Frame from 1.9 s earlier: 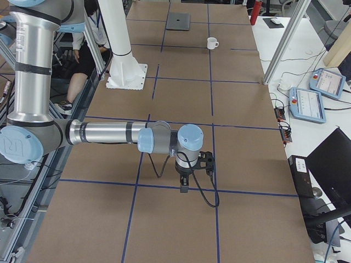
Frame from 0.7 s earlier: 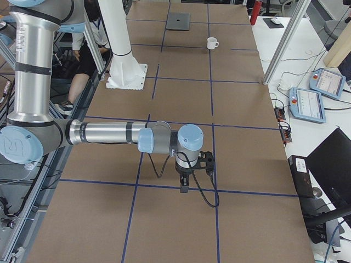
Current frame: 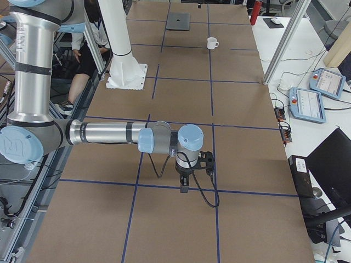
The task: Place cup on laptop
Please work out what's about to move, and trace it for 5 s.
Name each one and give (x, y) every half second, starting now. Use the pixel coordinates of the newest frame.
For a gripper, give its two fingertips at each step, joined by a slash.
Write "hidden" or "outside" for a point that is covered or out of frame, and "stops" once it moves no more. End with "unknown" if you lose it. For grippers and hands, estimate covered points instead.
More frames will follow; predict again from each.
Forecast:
white cup: (212, 43) (212, 43) (212, 43) (212, 43) (211, 42) (204, 33) (197, 26) (189, 22) (182, 18) (177, 16) (177, 16)
right gripper: (199, 8)/(199, 6) (206, 21)/(206, 19) (213, 35)/(213, 32) (218, 45)/(218, 43) (217, 46)/(217, 44) (210, 36)/(210, 35) (203, 29)/(203, 28) (195, 25)/(195, 24) (187, 21)/(187, 20) (182, 19)/(182, 18) (182, 20)/(182, 18)

